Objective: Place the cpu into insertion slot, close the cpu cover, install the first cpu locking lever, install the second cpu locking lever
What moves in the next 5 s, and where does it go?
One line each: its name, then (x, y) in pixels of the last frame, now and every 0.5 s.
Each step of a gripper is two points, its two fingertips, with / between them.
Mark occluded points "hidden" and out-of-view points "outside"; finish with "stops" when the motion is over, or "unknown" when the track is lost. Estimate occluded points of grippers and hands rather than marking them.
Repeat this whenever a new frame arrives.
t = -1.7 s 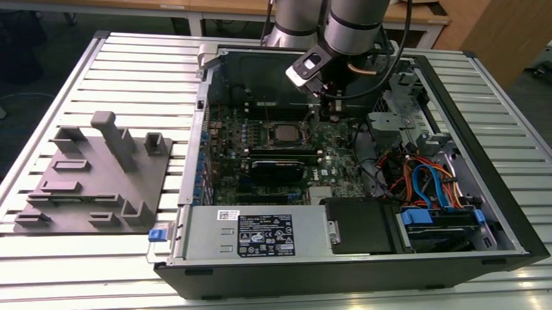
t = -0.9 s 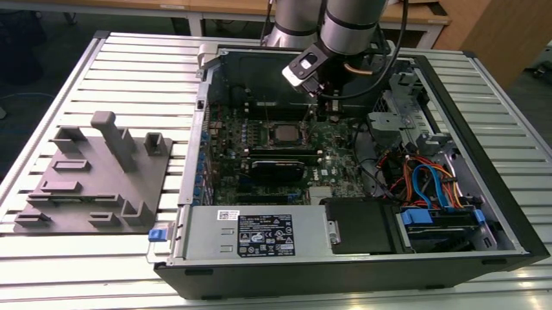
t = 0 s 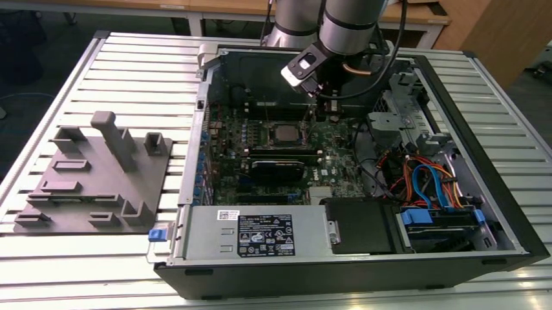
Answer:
metal CPU locking lever: (306, 115) (306, 115) (305, 115) (304, 115) (304, 116) (303, 119) (304, 130) stops
gripper: (317, 125)/(317, 125) (317, 125)/(317, 125) (315, 125)/(315, 125) (314, 125)/(314, 125) (313, 125)/(313, 125) (311, 125)/(311, 125) (310, 125)/(310, 125) (310, 125)/(310, 125) stops

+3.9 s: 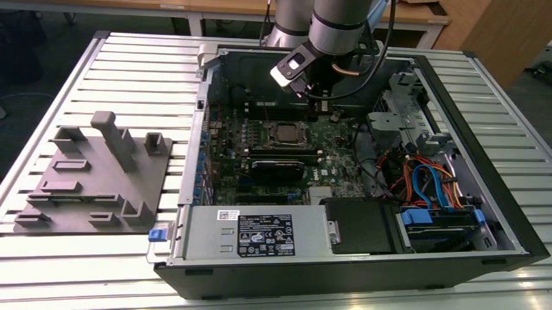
gripper: (310, 125)/(310, 125) (310, 125)/(310, 125) (307, 126)/(307, 125) (299, 127)/(299, 127) (294, 129)/(294, 128) (294, 129)/(294, 129) (294, 129)/(294, 129) (294, 129)/(294, 129) (292, 129)/(292, 129) (287, 131)/(287, 131) (283, 133)/(283, 133)

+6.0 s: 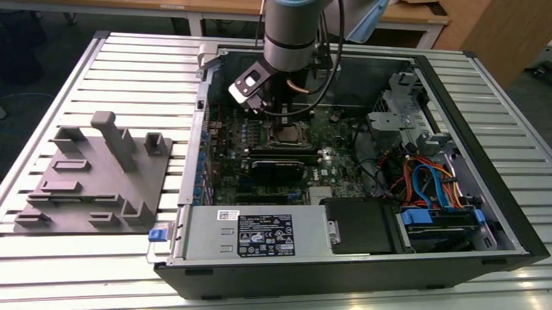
gripper: (276, 135)/(276, 135) (275, 136)/(275, 136) (275, 137)/(275, 137) (275, 137)/(275, 137) (274, 136)/(274, 136) (275, 135)/(275, 135) (278, 135)/(278, 134) (283, 135)/(283, 134) (286, 135)/(286, 134) stops

